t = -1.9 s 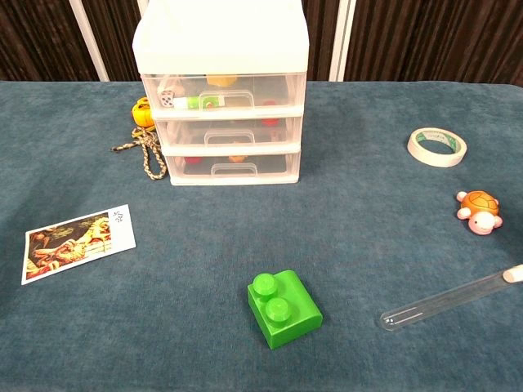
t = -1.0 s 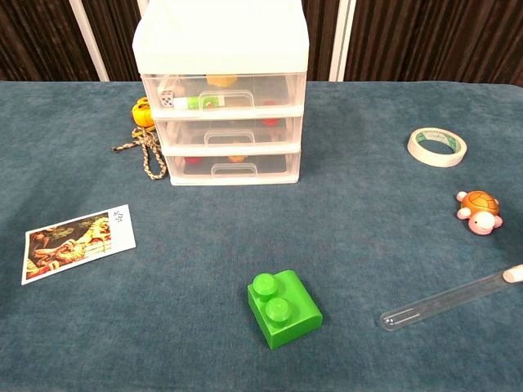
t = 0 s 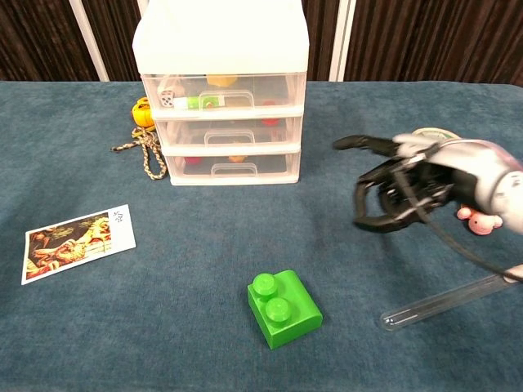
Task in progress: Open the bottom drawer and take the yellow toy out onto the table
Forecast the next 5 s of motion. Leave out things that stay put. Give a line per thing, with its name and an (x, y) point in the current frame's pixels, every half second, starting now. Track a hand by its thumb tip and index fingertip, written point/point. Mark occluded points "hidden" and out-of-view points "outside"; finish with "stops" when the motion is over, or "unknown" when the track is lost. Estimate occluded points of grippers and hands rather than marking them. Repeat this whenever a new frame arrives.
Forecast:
clear plastic bottom drawer: (234, 167) (234, 167) (234, 167) (234, 167) (234, 167) (234, 167) (234, 167) (234, 167) (232, 167) (227, 170) (222, 176)
yellow chick toy: (238, 154) (238, 154) (238, 154) (238, 154) (238, 154) (238, 154) (238, 154) (238, 154) (236, 154) (233, 158) (229, 167)
black and silver robot hand: (356, 222)/(334, 145) (281, 222)/(273, 165) (253, 230)/(249, 180) (236, 220)/(236, 180) (231, 209)/(232, 177) (223, 205)/(227, 176) (213, 207)/(219, 178) (209, 207)/(217, 177) (206, 207)/(213, 176) (201, 216)/(207, 182) (198, 230)/(201, 193)

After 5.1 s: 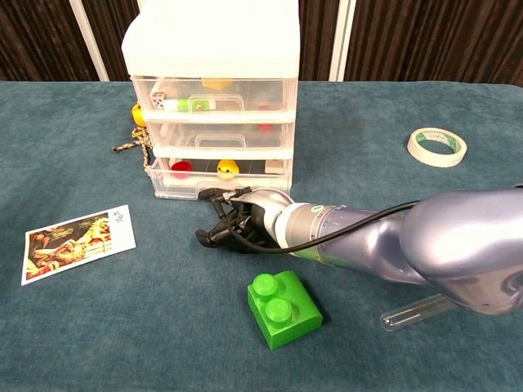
clear plastic bottom drawer: (221, 177) (221, 180) (221, 180) (221, 180) (221, 180) (221, 180) (220, 182) (219, 186) (217, 192) (215, 198) (215, 202)
yellow chick toy: (228, 169) (227, 171) (226, 172) (226, 172) (226, 172) (226, 172) (226, 174) (224, 180) (223, 190) (220, 200) (219, 204)
black and silver robot hand: (198, 233)/(199, 195) (199, 236)/(198, 199) (205, 238)/(199, 206) (210, 221)/(202, 191) (211, 193)/(202, 163) (222, 195)/(210, 164) (230, 208)/(218, 178) (231, 220)/(218, 191) (232, 233)/(215, 205) (229, 240)/(211, 210) (229, 241)/(210, 203)

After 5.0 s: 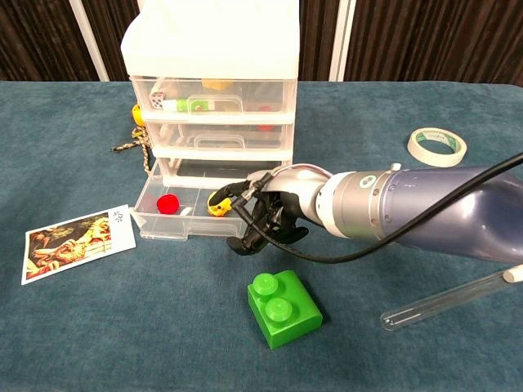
black and silver robot hand: (229, 241)/(210, 203) (220, 207)/(205, 164) (232, 189)/(213, 143) (229, 206)/(208, 166) (228, 214)/(206, 182) (229, 214)/(209, 186) (229, 215)/(208, 188) (227, 215)/(209, 193) (225, 215)/(210, 196) (223, 213)/(211, 196) (221, 213)/(210, 195)

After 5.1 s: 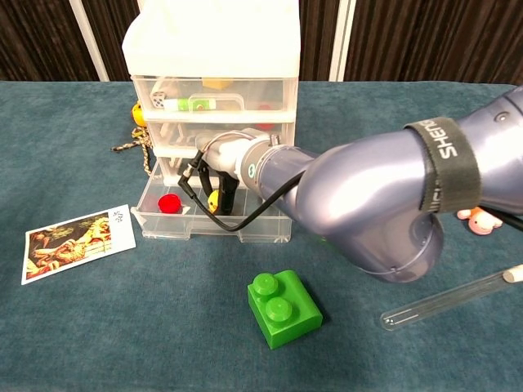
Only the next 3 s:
yellow chick toy: (218, 202) (225, 180) (278, 148) (345, 170) (345, 208) stops
black and silver robot hand: (221, 212)/(210, 194) (225, 194)/(215, 172) (280, 161)/(268, 138) (347, 181)/(335, 161) (353, 215)/(340, 194) (384, 187)/(365, 154) outside

